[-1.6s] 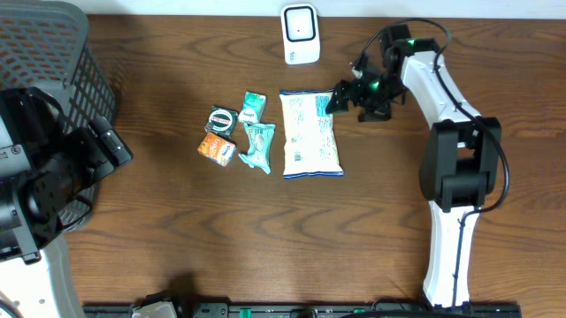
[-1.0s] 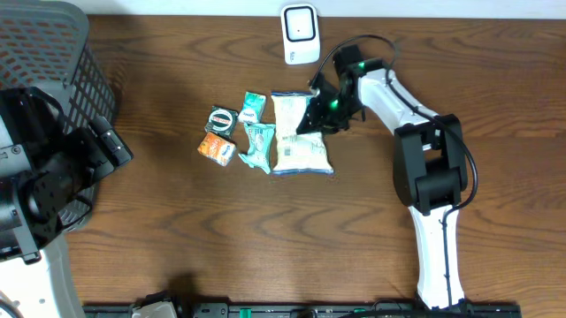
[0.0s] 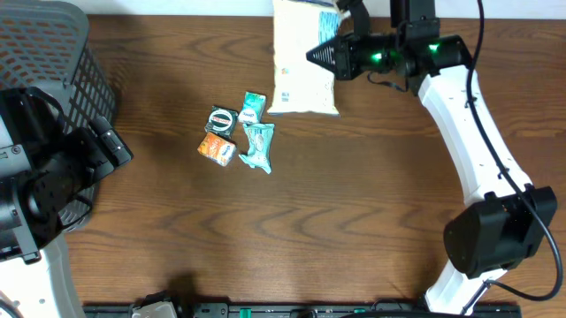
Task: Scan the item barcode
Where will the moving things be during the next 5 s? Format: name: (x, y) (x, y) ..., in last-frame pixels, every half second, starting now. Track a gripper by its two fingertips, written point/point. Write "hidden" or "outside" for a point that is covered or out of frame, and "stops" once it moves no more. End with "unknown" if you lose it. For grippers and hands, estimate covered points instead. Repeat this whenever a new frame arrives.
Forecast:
white and yellow snack bag: (305, 56) (327, 89) (348, 122) (348, 124) (348, 126) (349, 126) (347, 142) (342, 167) stops
robot's right gripper: (306, 54)/(306, 54) (301, 53)/(301, 53) (307, 64)/(310, 63) (339, 98)/(364, 97) (332, 148)/(358, 151) (337, 98)/(359, 96) (345, 115)/(381, 109) (337, 141)/(371, 141) (342, 137)/(370, 122) (343, 161)/(366, 144) (341, 152)/(366, 136)

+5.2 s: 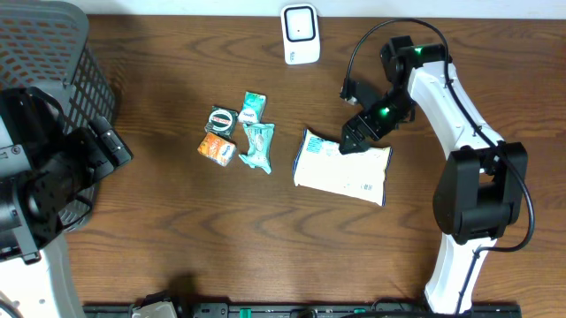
white and yellow snack bag: (342, 168) (344, 172) (327, 138) (310, 85) (307, 63) (317, 57) (321, 50) (328, 61) (351, 94) (337, 123) (331, 134)
robot's right gripper: (342, 151)/(365, 133) (338, 183)/(352, 166) (325, 163)/(325, 163) (308, 74)/(308, 74) (299, 65)/(299, 65) (315, 56)/(315, 56) (314, 53)/(315, 53) (323, 70)/(323, 70) (359, 106)/(359, 106) (324, 139)/(345, 129) (295, 126)/(334, 114)

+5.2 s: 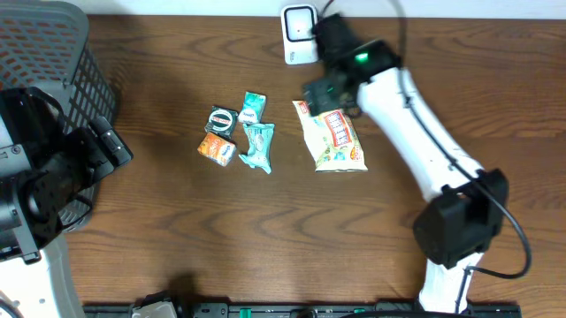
white and yellow snack bag: (331, 134) (331, 134) (331, 134) (330, 134) (328, 135) (319, 134) (317, 111) (307, 33) (300, 19) (326, 17) (418, 37)
robot's right gripper: (319, 102)/(359, 94) (349, 107)/(390, 105) (351, 109)/(394, 108) (341, 113)/(378, 112) (315, 140)/(347, 136) (329, 143)/(330, 143) (328, 112)/(329, 112) (316, 20)/(317, 20) (309, 15)/(310, 15) (325, 15)/(326, 15) (442, 40)/(443, 40)

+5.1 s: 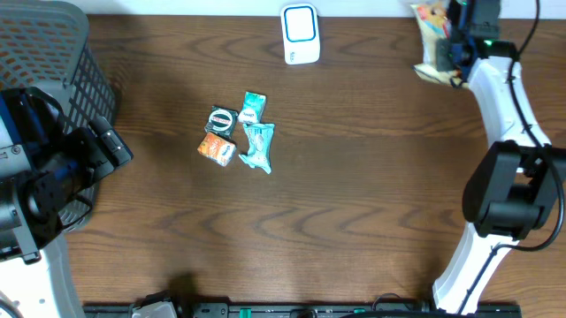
white and yellow snack bag: (440, 42) (450, 56) (460, 70) (464, 75) stops
long teal wipes pack: (257, 147) (257, 147) (257, 147) (257, 147) (257, 147) (257, 147) (258, 147) (265, 149) (292, 153) (291, 151) (289, 149)
robot's right gripper: (453, 52)/(462, 51) (427, 68)/(470, 64) (328, 80)/(363, 66) (268, 130)/(298, 117) (256, 146)/(278, 137) (251, 145)/(277, 139) (249, 141)/(263, 138) (260, 158)/(266, 156) (292, 155)/(303, 152) (277, 157)/(293, 150) (273, 159)/(288, 152)

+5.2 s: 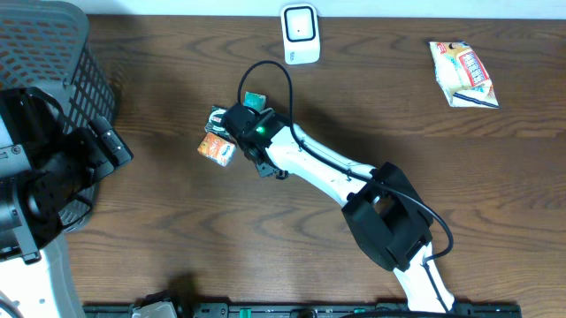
long teal wipes pack: (288, 148) (288, 148) (291, 148) (290, 148) (290, 148) (296, 148) (302, 143) (315, 161) (332, 164) stops
robot's right gripper: (277, 161)/(292, 153) (281, 160)/(296, 153) (286, 157)/(300, 150) (288, 154)/(305, 145) (287, 152)/(304, 143) (309, 150)/(310, 150) (304, 146)/(304, 146) (312, 161)/(312, 161) (355, 153)/(366, 164) (356, 144)/(386, 156) (326, 157)/(354, 160)

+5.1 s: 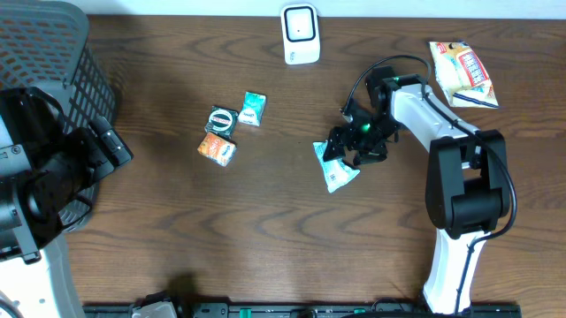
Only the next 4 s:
long teal wipes pack: (335, 163) (335, 163) (331, 163) (327, 142) (326, 114) (322, 101) (320, 97) stops
robot's right gripper: (325, 159)/(353, 163) (329, 160)/(347, 162) (329, 161)/(329, 161) (325, 137)/(326, 137) (321, 99)/(321, 99) (317, 93)/(317, 93) stops

